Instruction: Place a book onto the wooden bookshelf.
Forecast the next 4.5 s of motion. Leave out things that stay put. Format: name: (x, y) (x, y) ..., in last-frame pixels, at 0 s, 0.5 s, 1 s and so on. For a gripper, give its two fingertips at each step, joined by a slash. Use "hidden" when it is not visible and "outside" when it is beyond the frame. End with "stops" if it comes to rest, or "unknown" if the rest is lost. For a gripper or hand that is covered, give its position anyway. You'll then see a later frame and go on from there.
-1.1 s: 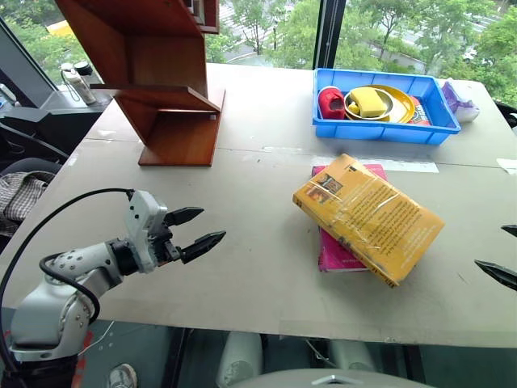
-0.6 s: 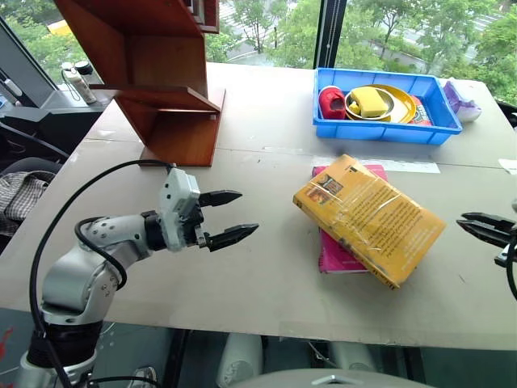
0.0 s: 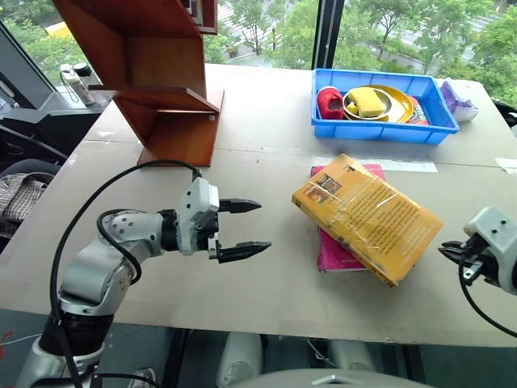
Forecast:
yellow book: (368, 217) (341, 207) (334, 205) (334, 205) (320, 181) (319, 83) (250, 38) (150, 56) (149, 81) (152, 81)
left gripper: (262, 206)/(271, 243) (257, 213)/(270, 240) (272, 223)/(284, 224) (295, 217)/(300, 200) (290, 189)/(292, 176) (282, 97)/(286, 79) (224, 51)/(229, 29) (151, 62)/(154, 43) (183, 72)/(190, 72) (248, 33)/(270, 93)
right gripper: (442, 244)/(438, 249) (404, 231)/(398, 239) (427, 232)/(411, 258) (452, 229)/(424, 276) (433, 206)/(405, 256) (410, 156)/(385, 206) (398, 126)/(375, 176) (395, 116)/(370, 168) (408, 112)/(379, 167) (414, 119)/(386, 170)

